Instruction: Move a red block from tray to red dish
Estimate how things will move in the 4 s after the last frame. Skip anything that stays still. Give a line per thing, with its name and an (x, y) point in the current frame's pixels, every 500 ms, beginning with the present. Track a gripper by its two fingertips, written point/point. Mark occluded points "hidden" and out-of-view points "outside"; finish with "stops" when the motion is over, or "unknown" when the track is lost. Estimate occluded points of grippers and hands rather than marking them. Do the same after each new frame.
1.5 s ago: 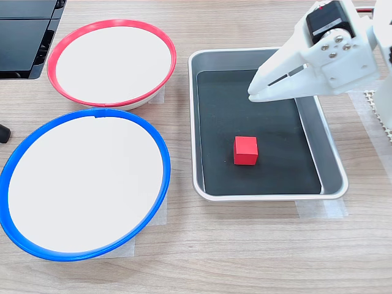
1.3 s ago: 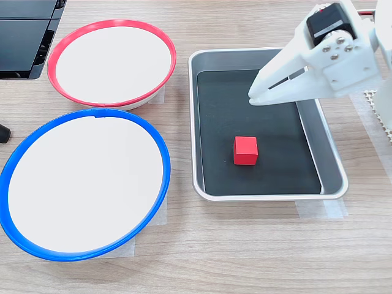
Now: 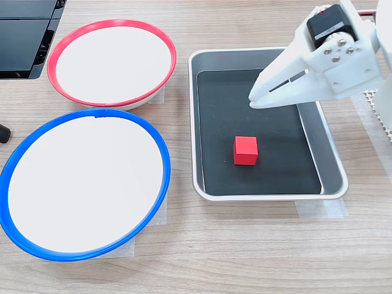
red block: (246, 151) (246, 151) (247, 151) (245, 139) (214, 86) (126, 72) (103, 69) stops
white robot gripper: (250, 99)/(251, 105) (244, 116)/(254, 120) (238, 134)/(258, 135) (230, 136)/(258, 134) (198, 82)/(229, 82) (115, 66)/(140, 71) (103, 32)/(124, 38) (238, 97)/(239, 104) (248, 98)/(249, 105)

